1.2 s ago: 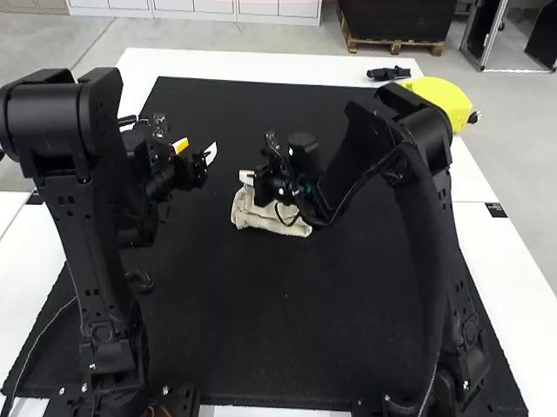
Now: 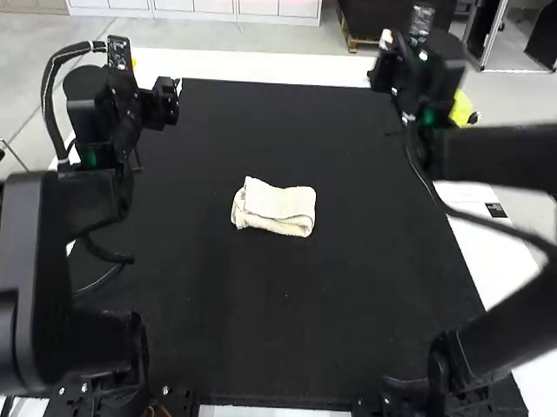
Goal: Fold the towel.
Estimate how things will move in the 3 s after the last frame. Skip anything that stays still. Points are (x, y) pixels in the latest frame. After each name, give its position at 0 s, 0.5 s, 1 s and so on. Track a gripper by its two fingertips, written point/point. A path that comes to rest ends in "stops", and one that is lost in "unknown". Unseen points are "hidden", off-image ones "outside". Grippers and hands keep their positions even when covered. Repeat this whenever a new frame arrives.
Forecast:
robot's left gripper: (135, 63)/(176, 67) (163, 82)/(204, 88) (152, 106)/(195, 112) (126, 91)/(178, 102) (122, 88)/(175, 102) (130, 117)/(178, 122) (136, 143)/(181, 146)
robot's right gripper: (387, 29)/(387, 29) (442, 61)/(442, 61) (439, 94)/(439, 94) (457, 100)/(457, 100) (483, 90)/(483, 90) (462, 115)/(462, 115) (431, 138)/(431, 138)

